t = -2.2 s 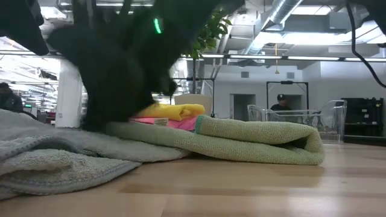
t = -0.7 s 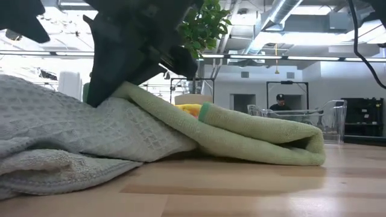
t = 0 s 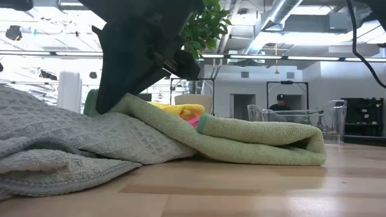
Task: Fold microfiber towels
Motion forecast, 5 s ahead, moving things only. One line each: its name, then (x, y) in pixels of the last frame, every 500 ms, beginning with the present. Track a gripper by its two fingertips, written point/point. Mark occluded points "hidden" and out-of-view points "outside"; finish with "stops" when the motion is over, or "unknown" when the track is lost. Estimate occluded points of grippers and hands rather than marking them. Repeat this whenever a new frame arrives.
light green microfiber towel: (214, 133) (202, 121) (228, 126) (247, 130) (263, 135) (276, 137) (275, 137) (279, 137) (277, 137) stops
gray waffle-weave towel: (75, 131) (75, 134) (77, 134) (79, 134) (81, 133) (81, 133) (81, 132) (86, 111) (70, 120) (57, 131) (57, 131)
robot's left gripper: outside outside outside outside outside (14, 129)/(2, 121) (28, 128)/(18, 121) (120, 94)/(121, 83) outside (83, 27)/(78, 14) (119, 68)/(118, 33)
robot's right gripper: (106, 110)/(108, 110) (127, 80)/(128, 80) (200, 85)/(201, 85) (235, 87)/(236, 87) (279, 112)/(280, 112) (307, 138)/(312, 137) (311, 123)/(335, 117) (307, 126)/(335, 119) (316, 125)/(342, 118) (318, 125)/(343, 118) (322, 124)/(347, 118)

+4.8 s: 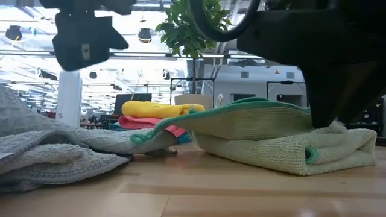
light green microfiber towel: (274, 137) (274, 137) (274, 132) (274, 128) (274, 131) (273, 134) (273, 136) (273, 137) (273, 137) (273, 139) (281, 137)
robot's left gripper: (128, 47)/(130, 18) (134, 133)/(136, 123) (175, 138)/(176, 138) (224, 93)/(224, 93) (232, 104)/(232, 104) (248, 82)/(248, 82) (193, 31)/(193, 31) (183, 22)/(186, 14) (180, 27)/(184, 17) (176, 34)/(181, 24) (176, 34)/(181, 24)
robot's right gripper: (319, 124)/(345, 117) (322, 124)/(347, 118) (323, 125)/(348, 118) (335, 126)/(365, 118) (339, 95)/(373, 91) (297, 30)/(316, 36) (329, 50)/(345, 50) (337, 87)/(358, 97) (293, 108)/(308, 114) (297, 129)/(303, 131) (309, 118)/(309, 118)

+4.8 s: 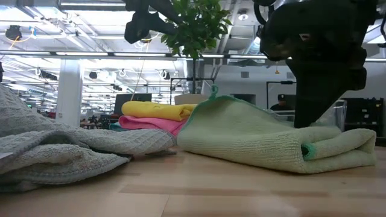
light green microfiber towel: (273, 139) (294, 134) (294, 137) (294, 140) (294, 140) (294, 140) (294, 140) (298, 140) (303, 138) (306, 138) (302, 139)
robot's left gripper: (176, 34)/(181, 25) (177, 34)/(181, 25) (181, 44)/(186, 34) (206, 33)/(211, 19) (206, 32)/(210, 18) (203, 34)/(208, 19) (203, 34)/(208, 20) (204, 36)/(208, 23) (205, 37)/(210, 25) (228, 56)/(234, 40) (246, 34)/(251, 15)
robot's right gripper: (300, 128)/(301, 128) (331, 105)/(332, 105) (349, 127)/(351, 126) (338, 82)/(349, 84) (305, 97)/(311, 98) (291, 105)/(289, 108) (293, 121)/(291, 124) (296, 117)/(296, 117) (323, 114)/(323, 114) (319, 134)/(319, 133) (304, 78)/(308, 83)

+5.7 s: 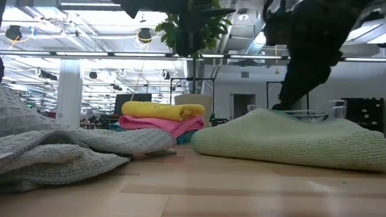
light green microfiber towel: (296, 140) (294, 142) (304, 130) (309, 138) (304, 139) (301, 140) (301, 141) (305, 144) (308, 145) stops
robot's left gripper: (235, 9)/outside (227, 22)/(230, 6) (227, 24)/(229, 8) (232, 31)/(235, 15) (262, 68)/(268, 51) (296, 104)/(301, 98) (277, 122)/(281, 120) (284, 145)/(288, 142) (296, 127)/(299, 124) (298, 104)/(301, 101) (289, 123)/(293, 122)
robot's right gripper: (283, 101)/(284, 107) (274, 125)/(273, 130) (290, 104)/(290, 104) (306, 135)/(306, 135) (297, 130)/(297, 130) (294, 128)/(294, 128) (295, 128)/(295, 129) (300, 101)/(301, 102) (318, 116)/(320, 119) (357, 159)/(358, 161) (356, 159)/(357, 160)

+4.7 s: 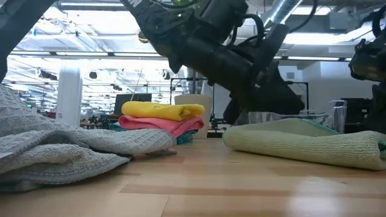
light green microfiber towel: (310, 144) (311, 146) (314, 146) (318, 146) (322, 146) (325, 146) (324, 147) (324, 147) (324, 147) (332, 145) (323, 143)
robot's left gripper: (301, 109)/(304, 107) (289, 133)/(292, 132) (285, 149)/(288, 148) (292, 141)/(295, 140) (295, 125)/(298, 123) (273, 87)/(275, 85) (255, 61)/(261, 47) (260, 90)/(281, 68) (258, 94)/(278, 73) (244, 96)/(262, 71) (234, 124)/(260, 105)
robot's right gripper: (357, 159)/(358, 161) (356, 159)/(357, 160) (364, 159)/(365, 160) (361, 135)/(362, 137) (341, 112)/(341, 116) (374, 129)/(374, 134) outside outside outside outside (350, 148)/(352, 146)

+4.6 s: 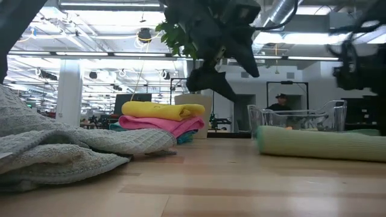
light green microfiber towel: (335, 144) (320, 143) (309, 143) (306, 142) (306, 142) (306, 143) (307, 144) (306, 143) (285, 127) (227, 90) (177, 73)
robot's left gripper: (236, 99)/(256, 76) (237, 134)/(264, 112) (225, 147)/(253, 128) (221, 148)/(246, 133) (229, 146)/(256, 125) (218, 140)/(251, 117) (225, 163)/(258, 142) (239, 161)/(249, 155) (244, 141)/(245, 140) (190, 86)/(191, 86) (161, 77)/(162, 77)
robot's right gripper: outside (349, 148)/(352, 147) (338, 147)/(342, 148) (325, 126)/(331, 131) (350, 111)/(363, 123) (344, 137)/(360, 144) (340, 151)/(359, 157) (344, 155)/(346, 156) (327, 136)/(328, 137) (254, 84)/(254, 85) (210, 63)/(211, 63)

